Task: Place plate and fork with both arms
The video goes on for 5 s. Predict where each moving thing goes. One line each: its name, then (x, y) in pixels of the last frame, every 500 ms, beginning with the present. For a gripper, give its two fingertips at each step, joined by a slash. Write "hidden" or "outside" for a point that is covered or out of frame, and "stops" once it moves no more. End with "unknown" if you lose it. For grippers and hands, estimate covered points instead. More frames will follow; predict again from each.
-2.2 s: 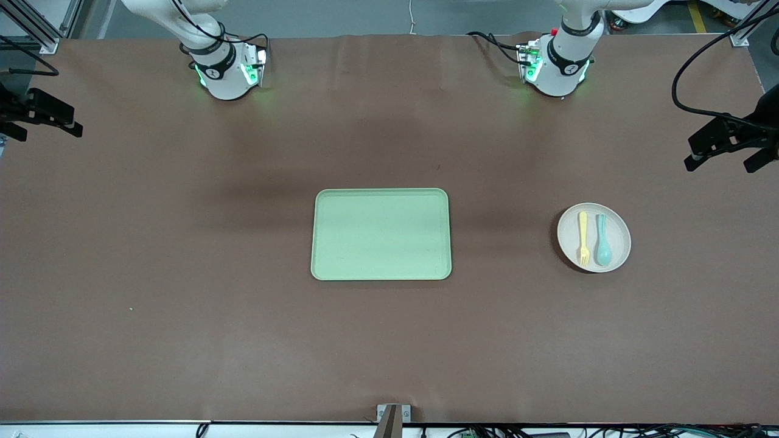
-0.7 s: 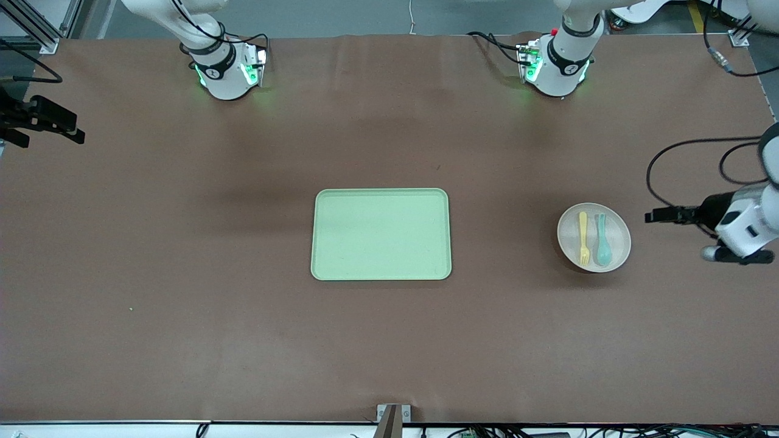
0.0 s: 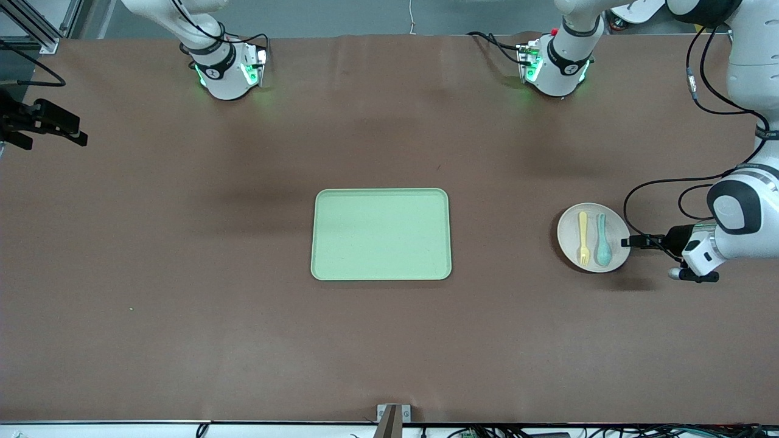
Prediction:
round beige plate: (594, 237) (593, 240) (592, 242) (585, 251) (548, 268) (474, 266) (409, 259) (392, 247) stops
yellow fork: (583, 237) (582, 240) (582, 242) (576, 253) (540, 269) (468, 266) (406, 259) (389, 248) stops
teal spoon: (602, 240) (601, 241) (600, 243) (596, 253) (559, 269) (485, 266) (420, 259) (403, 247) stops
robot's left gripper: (623, 244)/(640, 246) (619, 245)/(629, 246) (621, 245)/(622, 245) (620, 255)/(622, 256) (583, 270)/(584, 270) (505, 273)/(506, 273) (435, 257)/(436, 257) (422, 245)/(424, 246) (422, 251)/(438, 253) (495, 291)/(524, 290) (569, 293)/(602, 289)
robot's right gripper: (33, 145)/(84, 141) (33, 144)/(84, 142) (35, 145)/(85, 142) (38, 147)/(88, 144) (39, 148)/(90, 145) (75, 166)/(123, 164) (208, 205)/(251, 204) (291, 228)/(329, 226) (342, 236)/(375, 233) (368, 232)/(397, 227) (375, 234)/(397, 230)

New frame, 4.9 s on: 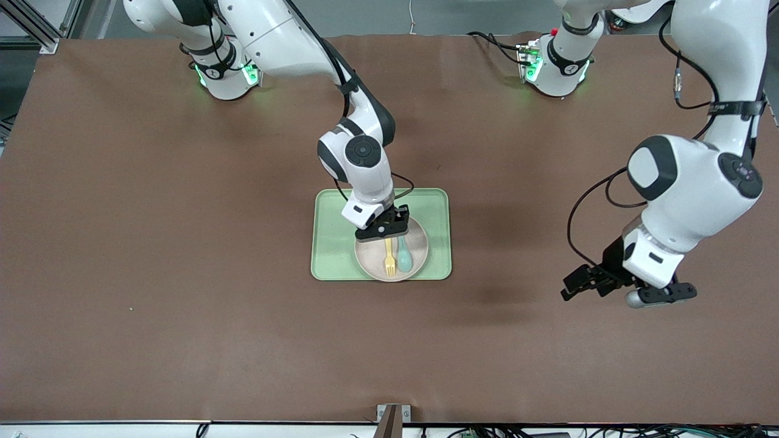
yellow fork: (389, 248) (389, 248) (389, 248) (389, 248) (380, 245) (364, 243) (348, 241) (337, 239) stops
robot's left gripper: (565, 297)/(598, 293) (583, 262)/(619, 259) (604, 208)/(650, 207) (646, 186)/(697, 186) (663, 184)/(715, 184) stops
robot's right gripper: (374, 234)/(397, 230) (375, 236)/(396, 232) (378, 235)/(395, 233) (385, 232)/(393, 232) (376, 227)/(384, 227) (350, 221)/(359, 222) (332, 220)/(340, 221) (330, 216)/(350, 218) (301, 212)/(334, 215) (170, 163)/(210, 166) (45, 135)/(88, 132)

